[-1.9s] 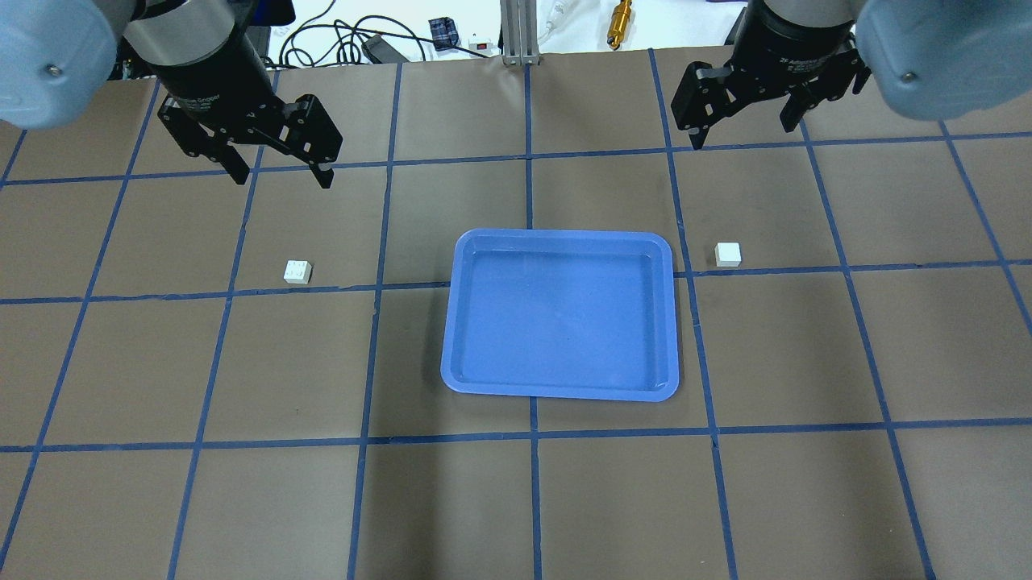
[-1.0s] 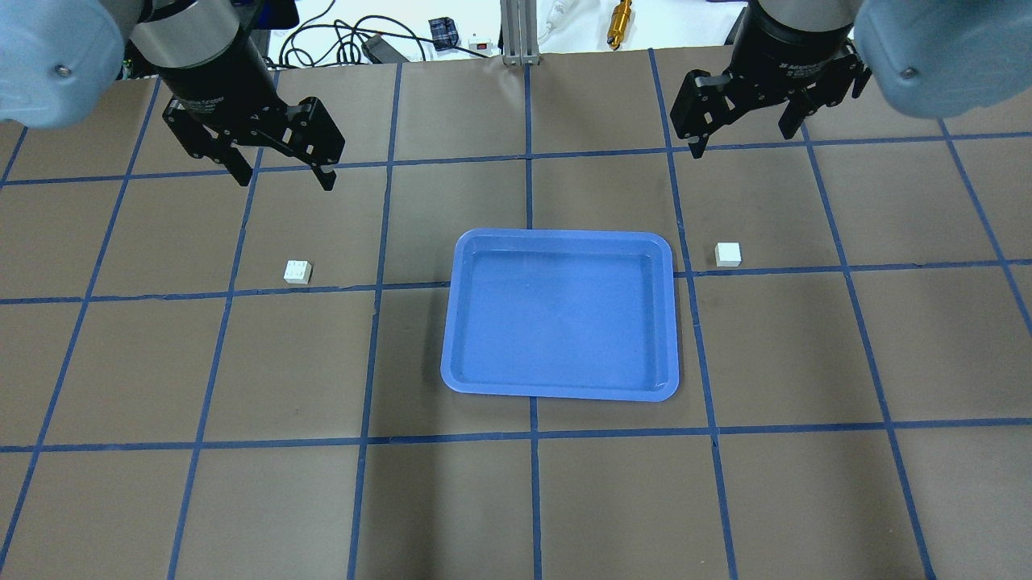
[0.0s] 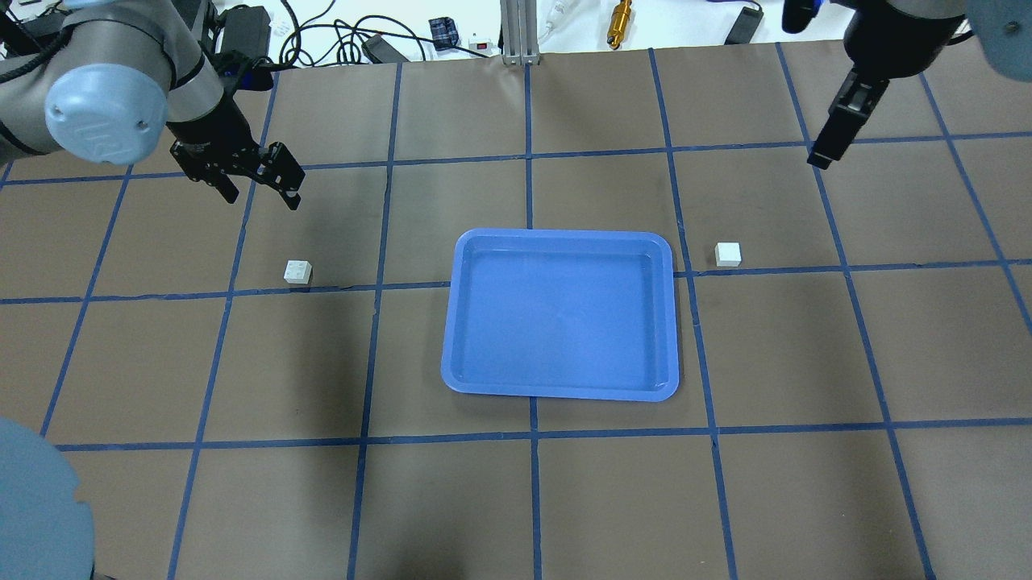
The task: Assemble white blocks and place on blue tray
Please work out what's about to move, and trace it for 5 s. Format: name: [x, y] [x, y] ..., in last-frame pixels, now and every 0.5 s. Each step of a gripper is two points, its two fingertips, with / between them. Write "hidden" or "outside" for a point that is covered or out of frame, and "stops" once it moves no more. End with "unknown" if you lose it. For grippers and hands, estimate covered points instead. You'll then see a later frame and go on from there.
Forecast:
white block: [297, 272] [297, 272] [297, 272] [297, 272] [295, 265] [305, 235] [394, 233] [473, 256] [518, 283] [537, 301] [545, 312]
white block: [727, 253] [727, 253] [727, 253] [727, 253] [727, 253] [727, 253] [726, 249] [729, 240] [710, 243] [668, 262] [635, 284]
robot's left gripper: [237, 201]/[294, 206] [251, 229]/[301, 236] [268, 257]/[315, 263] [275, 267]/[315, 273] [286, 269]/[304, 272] [298, 238]/[318, 240] [380, 227]/[402, 228] [468, 255]/[491, 256] [522, 292]/[545, 292] [535, 308]/[557, 308] [534, 315]/[556, 316]
robot's right gripper: [816, 164]/[847, 109] [850, 183]/[842, 132] [794, 202]/[783, 157] [741, 243]/[733, 202] [738, 266]/[729, 222] [735, 275]/[726, 233] [730, 264]/[725, 236] [731, 251]/[728, 234] [727, 242]/[725, 223] [673, 265]/[670, 245] [635, 301]/[633, 281]

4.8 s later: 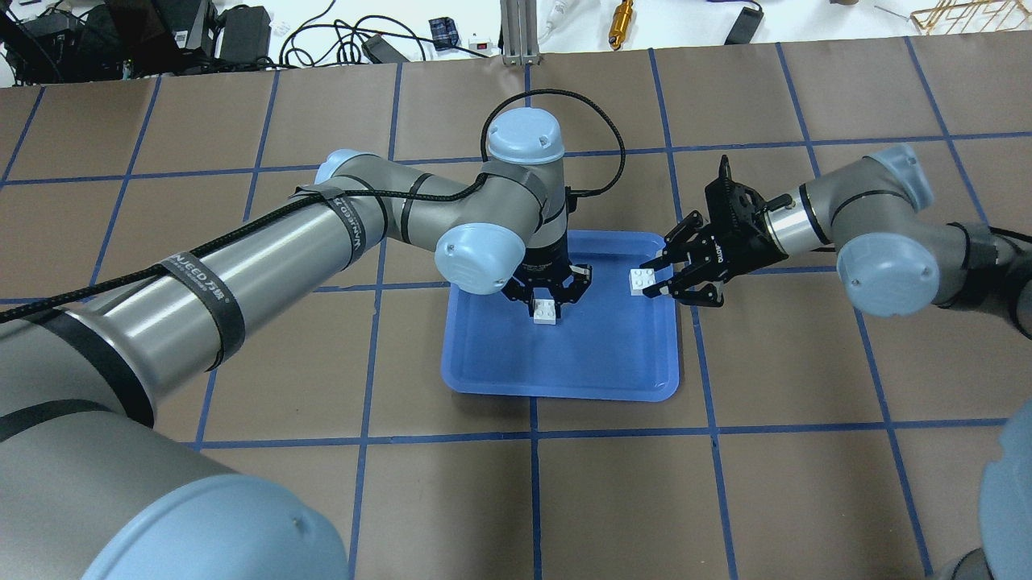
white block: [642, 280] [619, 293] [598, 305] [587, 310] [579, 315] [572, 315] stops
robot's left gripper: [535, 313]/[557, 313] [533, 317]/[556, 318] [517, 310]/[572, 310] [488, 273]/[547, 271] [400, 231]/[463, 229] [305, 200]/[374, 196] [239, 199]/[313, 196] [225, 201]/[301, 197] stops
robot's right gripper: [644, 292]/[641, 271] [617, 311]/[615, 290] [597, 314]/[597, 294] [588, 320]/[588, 300] [579, 325]/[578, 305] [573, 327]/[573, 306] [569, 325]/[568, 304] [567, 325]/[566, 305] [567, 328]/[566, 308] [567, 330]/[569, 298] [576, 282]/[589, 233]

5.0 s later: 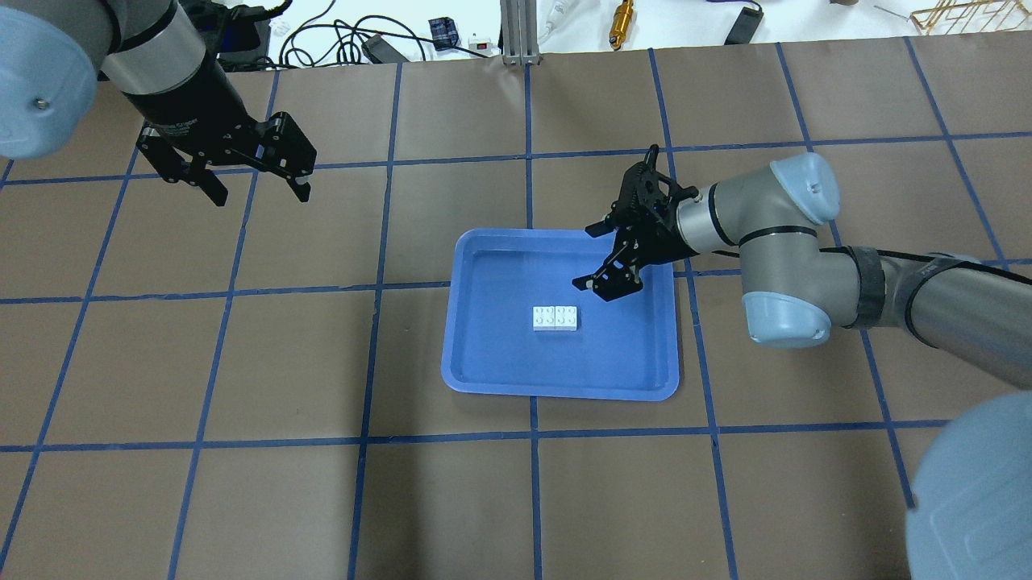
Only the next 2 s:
robot's right gripper: [575, 285]/[587, 236] [632, 241]/[652, 187] [707, 206]/[752, 158] [705, 197]/[778, 164] [670, 191]/[756, 180]

